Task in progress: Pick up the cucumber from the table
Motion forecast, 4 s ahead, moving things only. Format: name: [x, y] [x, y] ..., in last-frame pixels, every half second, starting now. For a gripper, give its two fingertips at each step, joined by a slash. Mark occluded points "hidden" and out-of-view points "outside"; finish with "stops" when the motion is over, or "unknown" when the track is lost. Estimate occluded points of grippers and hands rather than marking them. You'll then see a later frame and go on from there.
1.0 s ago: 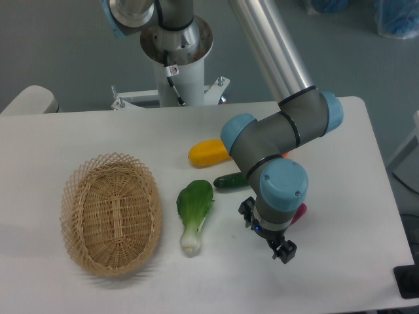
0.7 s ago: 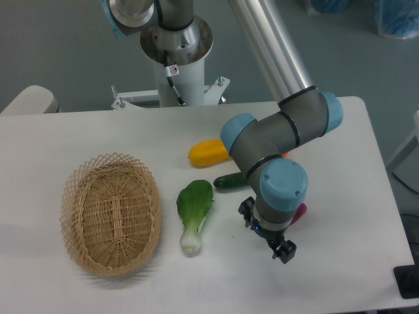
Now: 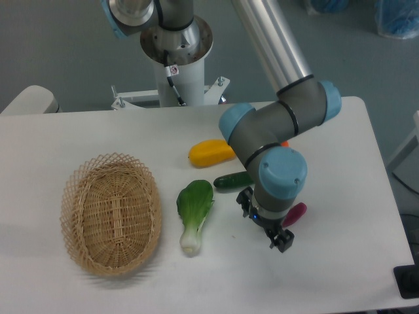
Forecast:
dark green cucumber: [244, 179] [244, 179] [244, 179] [246, 180] [248, 182] [254, 185] [267, 196] [275, 216] [280, 228]
gripper: [273, 244]/[248, 215] [264, 217]/[243, 189] [259, 201]/[241, 172] [251, 195]/[235, 167] [242, 189]/[237, 180] [250, 190]/[248, 187] [265, 201]/[262, 197] [274, 221]/[272, 217] [277, 240]/[274, 236]

